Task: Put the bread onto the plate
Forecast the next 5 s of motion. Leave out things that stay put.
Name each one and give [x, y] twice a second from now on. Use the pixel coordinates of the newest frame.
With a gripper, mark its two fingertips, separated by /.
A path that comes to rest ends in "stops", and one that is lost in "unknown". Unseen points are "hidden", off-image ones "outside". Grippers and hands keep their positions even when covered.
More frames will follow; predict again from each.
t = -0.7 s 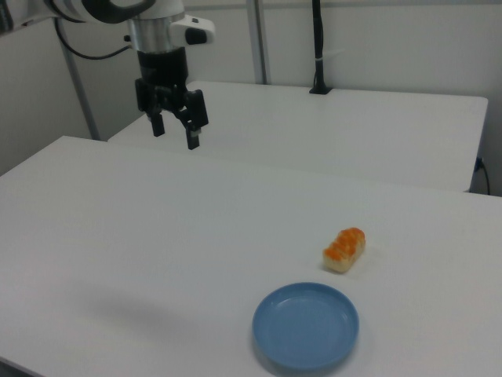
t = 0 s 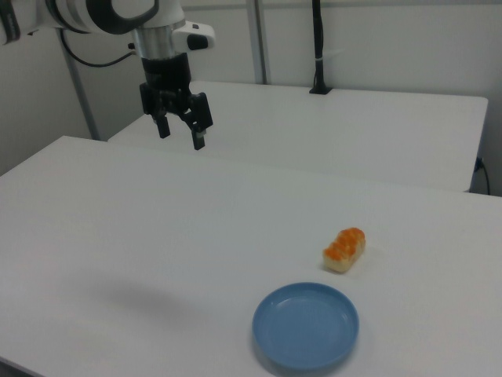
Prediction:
golden bread roll: [344, 250] [344, 250] [344, 250] [345, 250] [346, 250] [349, 238] [327, 237] [294, 273] [287, 289] stops
gripper: [198, 148]/[166, 138] [272, 166]/[240, 155] [335, 216]/[304, 205] [356, 249]/[325, 240] [356, 259]/[332, 251] [345, 253]/[341, 251] [331, 235]/[327, 234] [287, 279]/[283, 278] [305, 302]/[276, 295] [292, 222]/[255, 211] [218, 173]/[189, 163]

